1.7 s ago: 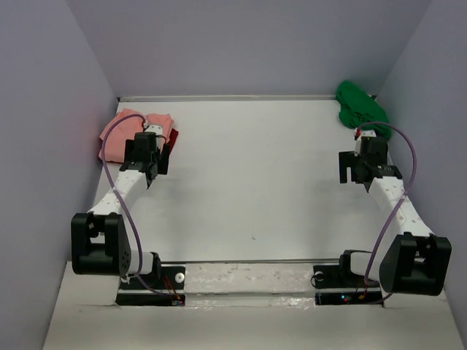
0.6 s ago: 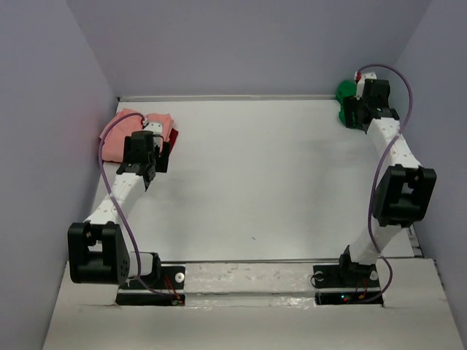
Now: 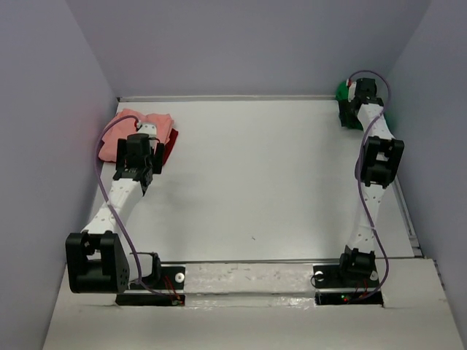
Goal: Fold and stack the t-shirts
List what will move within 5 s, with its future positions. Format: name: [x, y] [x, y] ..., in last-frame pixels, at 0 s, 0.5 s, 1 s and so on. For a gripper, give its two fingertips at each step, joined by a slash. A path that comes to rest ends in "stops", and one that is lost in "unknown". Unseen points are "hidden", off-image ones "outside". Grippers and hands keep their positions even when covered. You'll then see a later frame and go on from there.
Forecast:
green t-shirt: [362, 111] [360, 116] [358, 120] [296, 148] [306, 179] [310, 175] [290, 166] [299, 166] [314, 170] [316, 172] [317, 174]
robot's left gripper: [125, 161]/[150, 163] [125, 164]/[150, 166] [128, 164]/[151, 167] [130, 158]/[155, 161] [129, 159]/[154, 162] [130, 159]/[155, 162] [131, 159]/[155, 162] [134, 160]/[155, 163] [174, 160]/[189, 167] [208, 165]/[220, 178] [253, 155]/[262, 165]
robot's right gripper: [347, 125]/[364, 121] [353, 123]/[356, 122] [346, 136]/[346, 136] [332, 120]/[332, 120] [328, 144]/[328, 144] [328, 140]/[328, 140] [296, 129]/[296, 129] [325, 128]/[325, 128] [351, 153]/[351, 153] [358, 138]/[386, 129] [358, 166]/[385, 157]

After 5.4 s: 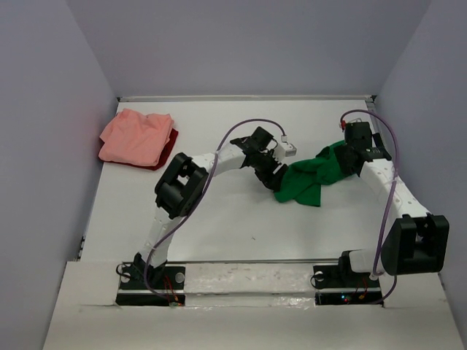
green t-shirt: [317, 174] [318, 174] [282, 170] [222, 169] [247, 158] [250, 157] [252, 157] [250, 157] [248, 156] [246, 150] [248, 149]
robot's left gripper: [272, 180]/[279, 190] [285, 190]/[285, 190] [230, 137]/[230, 137] [219, 118]/[219, 118] [225, 79]/[225, 79] [227, 119]/[227, 119] [219, 109]/[219, 109] [214, 109]/[214, 109] [206, 111]/[206, 111] [174, 105]/[174, 105] [165, 123]/[165, 123]
robot's right gripper: [357, 170]/[383, 162] [352, 177]/[378, 169] [349, 177]/[373, 168] [338, 168]/[361, 160] [316, 178]/[334, 170] [269, 178]/[275, 167] [269, 193]/[275, 183] [261, 196]/[267, 185] [263, 190]/[263, 190] [310, 167]/[310, 167] [324, 130]/[324, 130]

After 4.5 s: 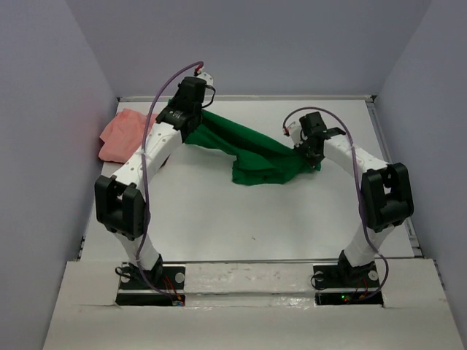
green t-shirt: [247, 149] [249, 148] [251, 147] [261, 157] [275, 169] [282, 177] [282, 178] [282, 178] [282, 178] [282, 178] [269, 173]
robot's left gripper: [173, 106]/[173, 106] [165, 124]/[165, 124] [169, 134]/[169, 134] [193, 172]/[194, 174] [201, 184]/[208, 206] [221, 169]/[228, 180] [240, 150]/[246, 159] [242, 163]/[246, 171] [241, 170]/[245, 177] [247, 176]/[250, 183] [243, 174]/[243, 174]
robot's right gripper: [313, 163]/[313, 163] [325, 129]/[325, 129] [331, 120]/[331, 120] [339, 115]/[339, 115] [341, 117]/[341, 117] [337, 131]/[337, 131] [338, 133]/[338, 133] [338, 133]/[338, 133] [338, 134]/[338, 134] [338, 135]/[338, 135] [338, 139]/[338, 139]

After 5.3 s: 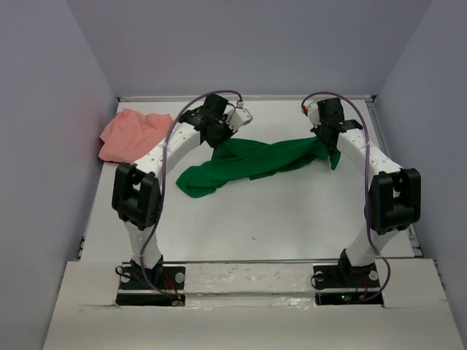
green t-shirt: [252, 160] [244, 151] [238, 153] [236, 164] [236, 166] [236, 166] [236, 166] [236, 166] [236, 166] [242, 145] [252, 124]
robot's left gripper: [220, 143]/[220, 143] [196, 124]/[196, 124] [182, 122]/[182, 122] [182, 128]/[182, 128] [183, 136]/[183, 136] [184, 140]/[184, 140] [184, 142]/[184, 142] [184, 145]/[184, 145] [183, 146]/[183, 146] [175, 111]/[175, 111] [169, 85]/[169, 85]
robot's right gripper: [337, 140]/[337, 140] [338, 131]/[338, 131] [323, 147]/[339, 133] [315, 166]/[327, 155] [302, 194]/[310, 189] [298, 199]/[307, 194] [295, 195]/[304, 189] [296, 192]/[300, 190] [297, 192]/[297, 192] [314, 143]/[314, 143] [355, 94]/[355, 94]

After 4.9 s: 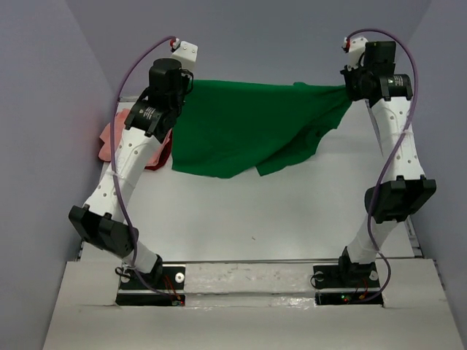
green t-shirt: [248, 124] [266, 124] [263, 143] [266, 119] [272, 89] [259, 141] [267, 149] [268, 155] [269, 159] stops
robot's left gripper: [170, 84]/[170, 84] [143, 97]/[143, 97] [148, 92]/[148, 92] [169, 89]/[169, 89] [153, 96]/[153, 96] [138, 107]/[138, 107] [165, 101]/[165, 101] [166, 106]/[183, 113] [162, 128]/[180, 138] [177, 178]/[189, 190] [187, 182]/[198, 194]
robot's right gripper: [352, 91]/[352, 91] [377, 89]/[377, 89] [387, 71]/[387, 71] [351, 71]/[351, 71] [367, 80]/[367, 80] [387, 80]/[387, 80] [364, 69]/[364, 69] [329, 104]/[351, 94] [337, 127]/[364, 119] [321, 174]/[342, 170] [338, 180]/[354, 179]

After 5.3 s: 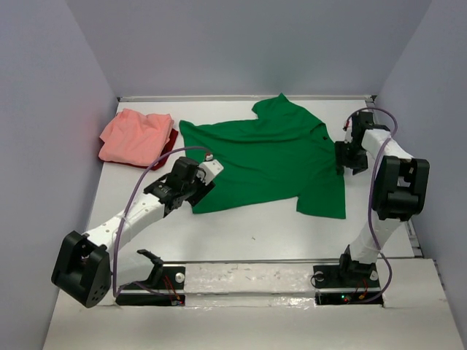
robot's left gripper: [189, 182]/[199, 193] [188, 181]/[198, 193] [188, 183]/[198, 194] [187, 183]/[197, 194] [187, 182]/[197, 193] [188, 184]/[199, 195] [192, 197]/[200, 210] [195, 205]/[200, 217] [193, 208]/[198, 219] [196, 209]/[196, 209] [191, 210]/[191, 210]
robot's right gripper: [338, 173]/[353, 174] [333, 177]/[345, 177] [335, 184]/[346, 185] [336, 185]/[346, 186] [337, 191]/[343, 191] [340, 193]/[340, 193] [341, 193]/[341, 193] [341, 193]/[341, 193] [341, 193]/[341, 193] [341, 195]/[341, 195] [346, 200]/[346, 200]

